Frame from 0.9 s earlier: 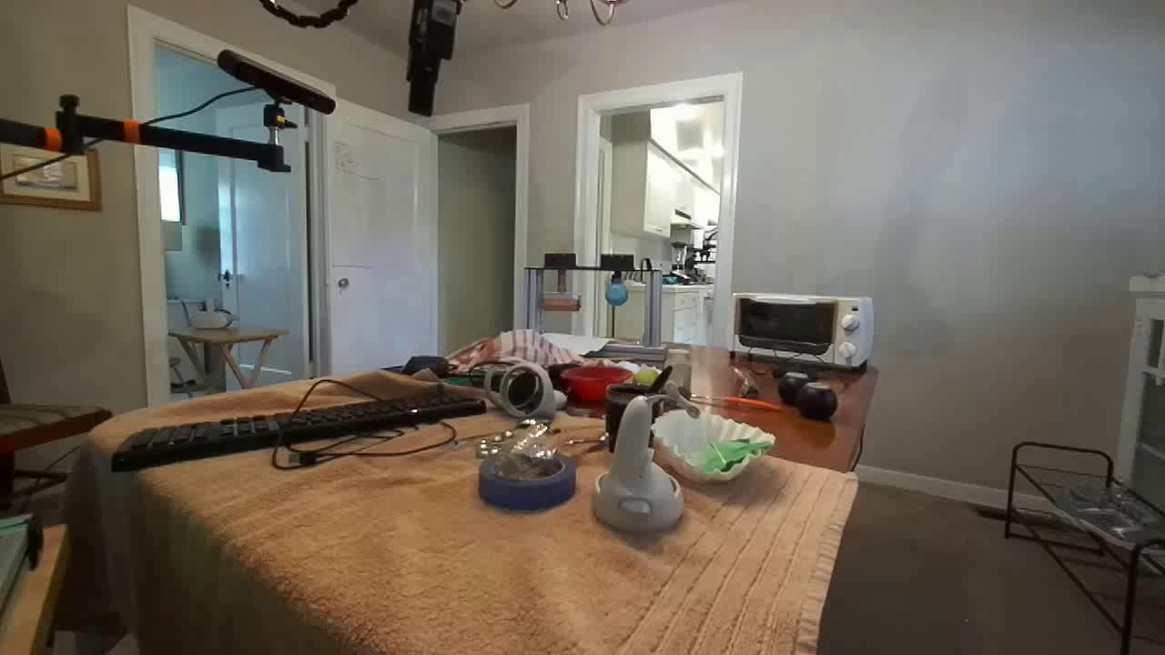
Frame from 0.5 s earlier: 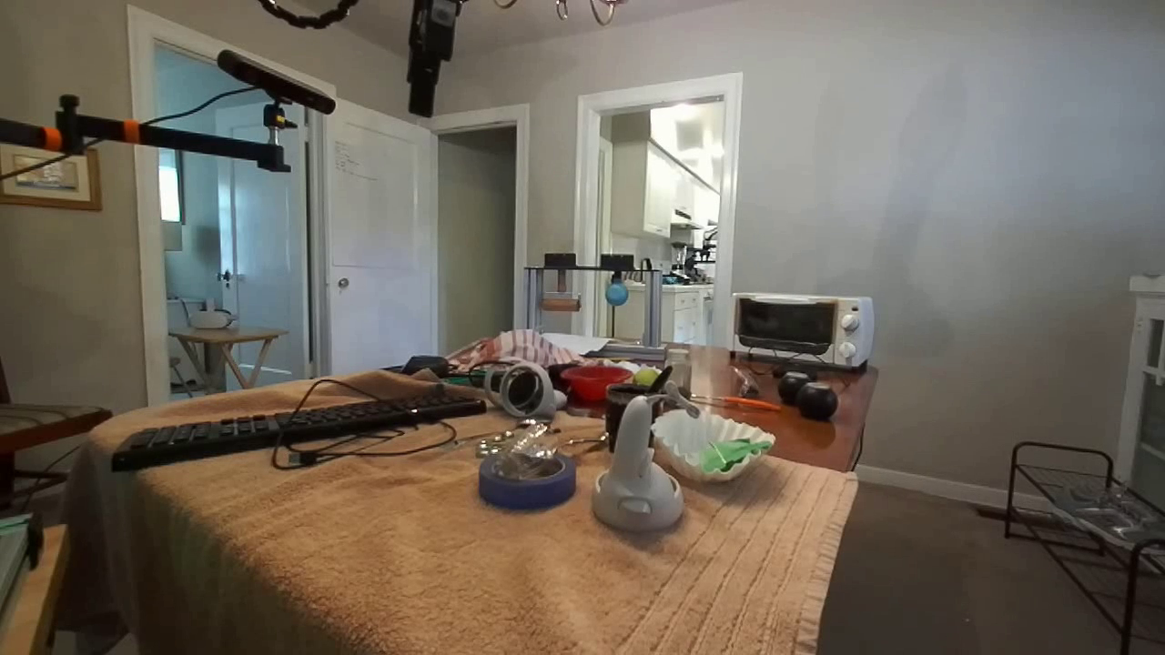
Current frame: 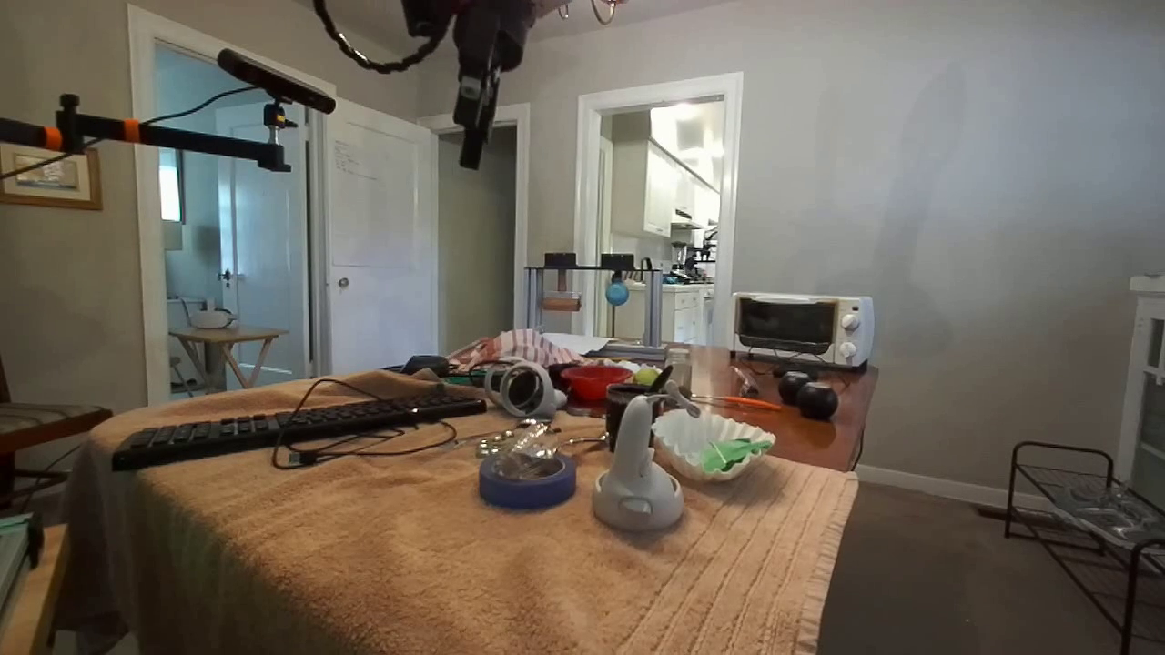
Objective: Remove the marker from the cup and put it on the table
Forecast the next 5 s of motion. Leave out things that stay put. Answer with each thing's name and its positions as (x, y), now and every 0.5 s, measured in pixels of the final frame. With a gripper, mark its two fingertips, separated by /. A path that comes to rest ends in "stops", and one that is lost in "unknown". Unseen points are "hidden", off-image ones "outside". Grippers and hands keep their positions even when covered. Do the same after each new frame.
marker with black cap: (646, 400) (646, 400) (646, 400) (646, 400) (646, 400) (646, 400) (646, 400) (646, 400) (646, 400) (643, 387) (647, 344)
gripper: (468, 126)/(470, 167) (557, 216)/(570, 234) (629, 283)/(654, 285) (645, 308)/(675, 305) (667, 323)/(696, 318) (669, 352)/(696, 347) (661, 370)/(683, 365) (659, 376)/(670, 372) (660, 377)/(664, 375) (658, 366)/(661, 365) (663, 320)/(666, 320)

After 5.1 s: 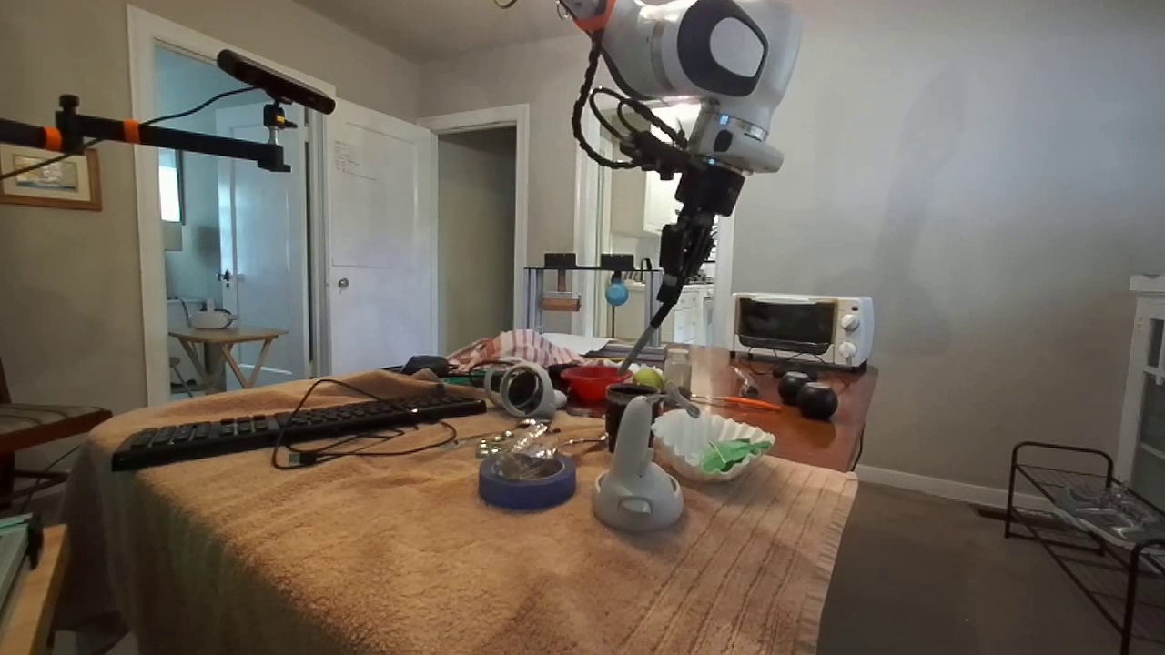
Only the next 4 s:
marker with black cap: (648, 331) (641, 309) (672, 351) (685, 387) (694, 402) hidden hidden hidden hidden
gripper: (666, 306)/(669, 305) (664, 278)/(668, 279) (688, 327)/(693, 326) (699, 365)/(704, 362) (713, 389)/(717, 386) (725, 417)/(730, 413) (727, 412)/(735, 405) (728, 361)/(739, 339) (739, 298)/(728, 278)

